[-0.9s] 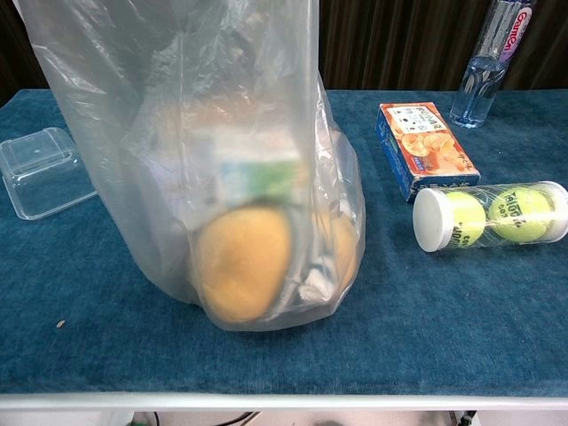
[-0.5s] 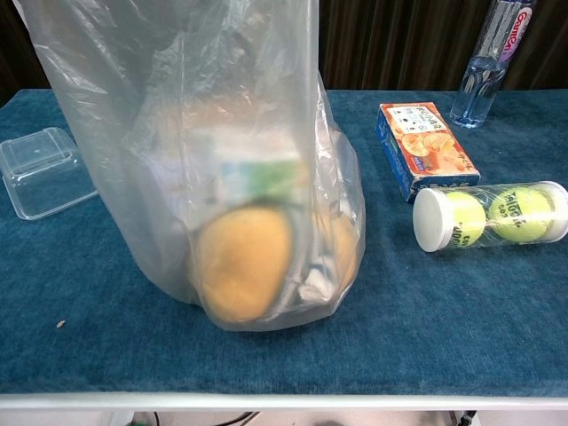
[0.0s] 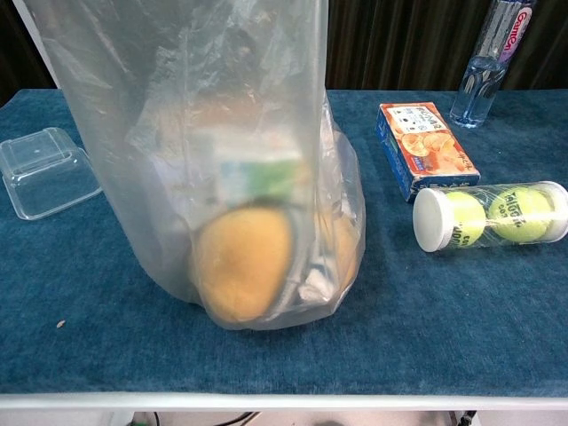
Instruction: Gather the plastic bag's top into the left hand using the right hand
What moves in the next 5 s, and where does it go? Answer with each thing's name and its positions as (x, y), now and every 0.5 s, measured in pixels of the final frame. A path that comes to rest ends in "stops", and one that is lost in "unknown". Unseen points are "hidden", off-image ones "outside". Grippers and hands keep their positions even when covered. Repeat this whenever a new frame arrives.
translucent plastic bag with contents: (211, 151) (214, 152) (207, 147) (209, 145) (207, 145) (214, 148) (223, 148) (215, 135) (186, 154) (177, 147) (203, 113)

